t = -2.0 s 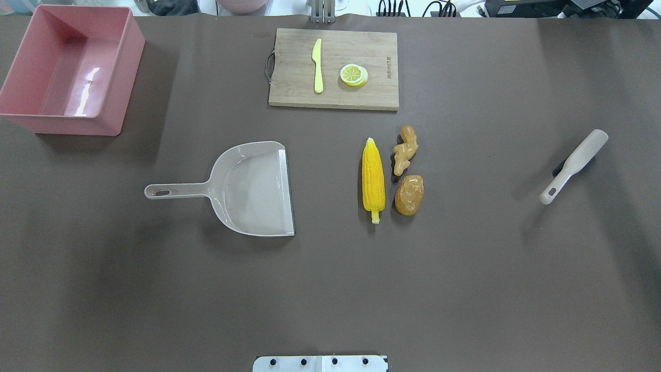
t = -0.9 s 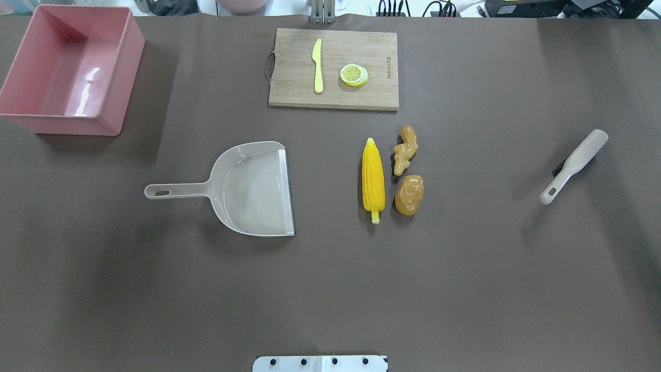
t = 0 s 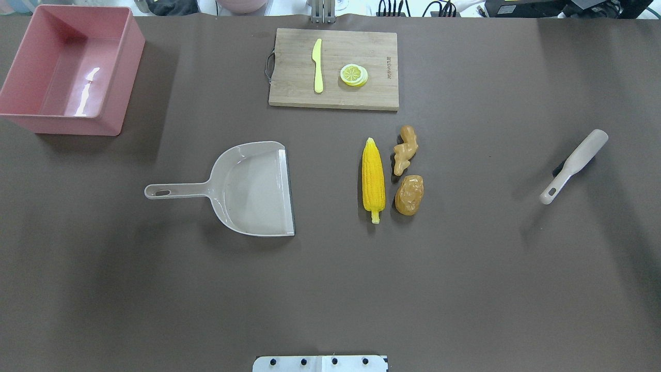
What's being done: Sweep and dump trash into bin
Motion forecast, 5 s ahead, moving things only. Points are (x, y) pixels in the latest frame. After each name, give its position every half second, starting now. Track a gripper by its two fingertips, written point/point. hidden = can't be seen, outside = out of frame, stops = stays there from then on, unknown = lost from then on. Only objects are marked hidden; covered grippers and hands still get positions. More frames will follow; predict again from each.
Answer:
robot's left gripper: outside outside outside outside outside/(8, 73) (47, 51)/(71, 81) (119, 68)/(139, 103) (161, 104)/(175, 138) (191, 142)/(201, 179) (188, 149)/(196, 187) (183, 153)/(188, 192)

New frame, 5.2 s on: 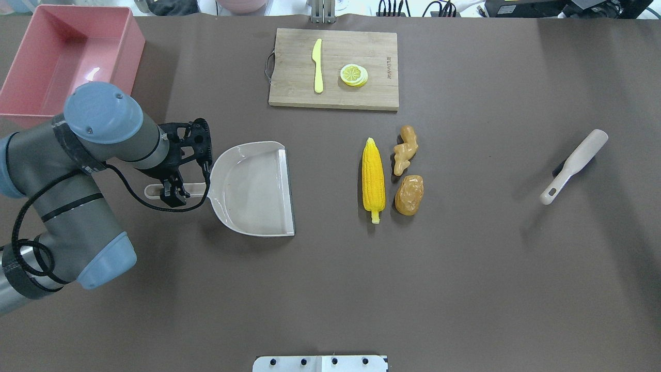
beige dustpan: (244, 189) (244, 189) (243, 182) (245, 177) (256, 175) (255, 176) (254, 176) (254, 176) (251, 176) stops
robot's left gripper: (185, 160)/(189, 198) (187, 172)/(190, 208) (188, 183)/(190, 204) (193, 181)/(194, 195) (199, 180)/(200, 194) (198, 179)/(199, 193) (198, 178)/(198, 192) (197, 177)/(197, 192) (195, 178)/(195, 192) (192, 174)/(192, 188) (191, 172)/(190, 187)
robot's right gripper: outside outside outside outside outside outside (631, 116)/outside (571, 134)/(615, 147) (561, 148)/(601, 167) (545, 160)/(584, 180) (540, 162)/(577, 183)

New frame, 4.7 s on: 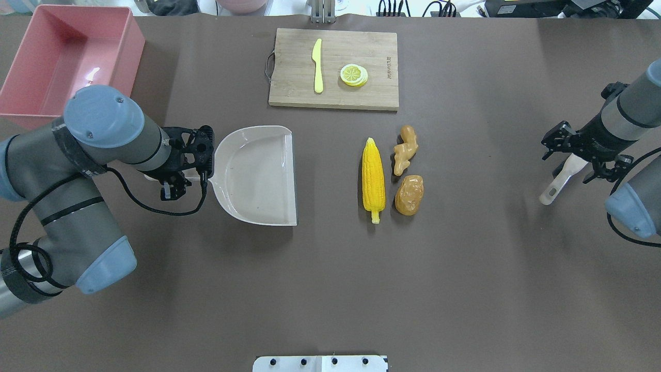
beige dustpan: (248, 176) (247, 177) (247, 175) (247, 174) (248, 173) (260, 167) (275, 161) (295, 165) (311, 171) (318, 173) (319, 174)
beige hand brush: (575, 165) (575, 165) (576, 159) (576, 151) (576, 144) (565, 137) (561, 135) (556, 135) (549, 137) (539, 141) (524, 157)
robot's left gripper: (191, 172)/(191, 187) (191, 172)/(190, 187) (190, 173)/(189, 187) (188, 170)/(187, 184) (191, 167)/(190, 181) (203, 162)/(202, 176) (223, 153)/(223, 168) (244, 158)/(243, 173) (260, 160)/(259, 175) (267, 164)/(266, 178) (267, 164)/(266, 178)
robot's right gripper: (541, 161)/(579, 181) (541, 167)/(576, 187) (539, 177)/(570, 195) (542, 187)/(552, 193) (550, 174)/(560, 181) (544, 171)/(555, 177) (542, 169)/(552, 175) (538, 167)/(549, 173) (531, 173)/(542, 178) (525, 176)/(535, 181) (510, 192)/(520, 195)

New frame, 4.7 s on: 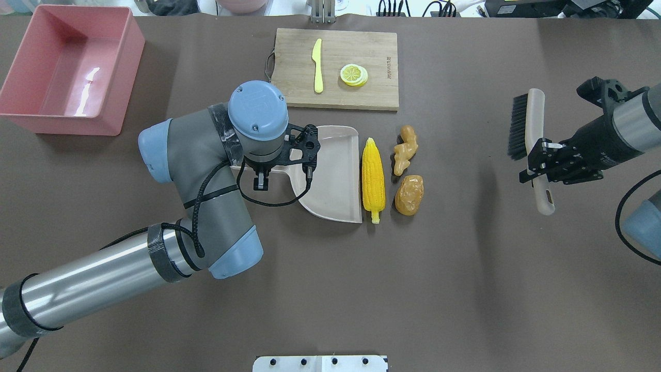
beige hand brush: (532, 144) (517, 169) (501, 194) (486, 197) (473, 199) (474, 201) (476, 197) (463, 196) (450, 194) (439, 193) (434, 193)
robot's right gripper: (519, 180)/(529, 185) (505, 203)/(515, 205) (499, 234)/(509, 235) (477, 228)/(488, 229) (472, 237)/(484, 236) (472, 242)/(483, 240) (476, 234)/(487, 232) (464, 217)/(475, 215) (444, 227)/(456, 225) (436, 229)/(448, 228) (432, 228)/(443, 226)

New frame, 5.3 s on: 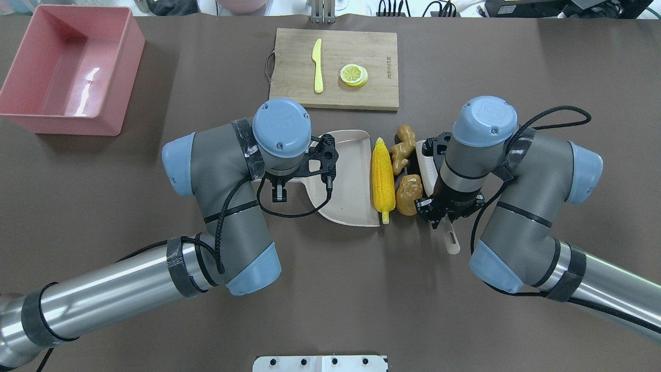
beige dustpan: (335, 178) (341, 178) (345, 178) (347, 182) (346, 185) (345, 188) (344, 188) (340, 188) stops
beige hand brush: (434, 193) (428, 194) (420, 194) (406, 190) (435, 159) (466, 128) (458, 138) (435, 171) (440, 173) (445, 175) (456, 185)
yellow corn cob: (383, 180) (383, 179) (379, 177) (368, 177) (366, 179) (365, 181) (363, 181) (358, 181) (356, 181) (355, 181) (350, 179)
brown potato: (409, 195) (406, 198) (400, 203) (387, 210) (399, 211) (414, 212) (414, 212) (414, 212) (413, 213) stops
robot's left gripper: (281, 173)/(281, 187) (290, 172)/(290, 186) (291, 172)/(292, 186) (292, 176)/(292, 191) (293, 182)/(293, 196) (291, 183)/(290, 198) (289, 183)/(288, 198) (283, 185)/(283, 199) stops
robot's right gripper: (432, 228)/(443, 226) (428, 226)/(440, 225) (411, 232)/(423, 230) (400, 229)/(412, 228) (421, 184)/(433, 184) (466, 163)/(476, 162) (458, 171)/(468, 169) (435, 206)/(445, 203) (426, 216)/(437, 214) (428, 213)/(439, 210) (450, 221)/(462, 221)

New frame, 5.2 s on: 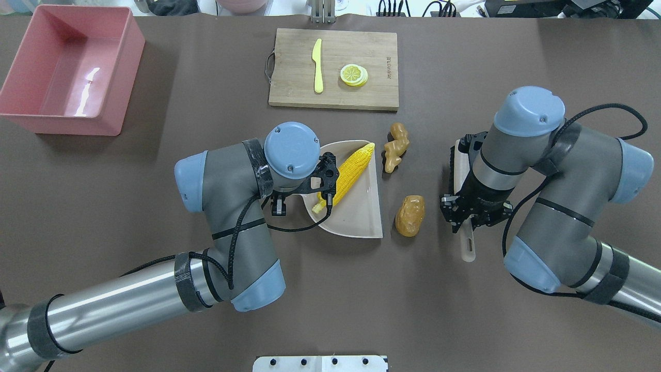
beige dustpan: (336, 189) (334, 189) (333, 189) (330, 185) (325, 180) (329, 183) (332, 189) stops
beige hand brush: (464, 195) (449, 236) (434, 261) (427, 256) (423, 248) (419, 246) (406, 240) (392, 234) (389, 224) (421, 198) (454, 176)
brown potato: (410, 216) (410, 216) (409, 215) (406, 213) (401, 211) (396, 209) (387, 207) (366, 212) (347, 219) (349, 218) (352, 214)
robot's left gripper: (279, 186)/(279, 200) (277, 187)/(277, 201) (275, 187)/(275, 201) (275, 182)/(275, 196) (270, 173)/(270, 188) (272, 176)/(272, 190) (276, 183)/(275, 197) stops
robot's right gripper: (453, 231)/(464, 232) (435, 276)/(447, 278) (424, 301)/(436, 303) (414, 286)/(426, 288) (410, 283)/(422, 284) (406, 281)/(418, 282) (395, 275)/(407, 276) (373, 269)/(385, 270) (372, 261)/(384, 263) (420, 234)/(432, 234) (461, 209)/(471, 206)

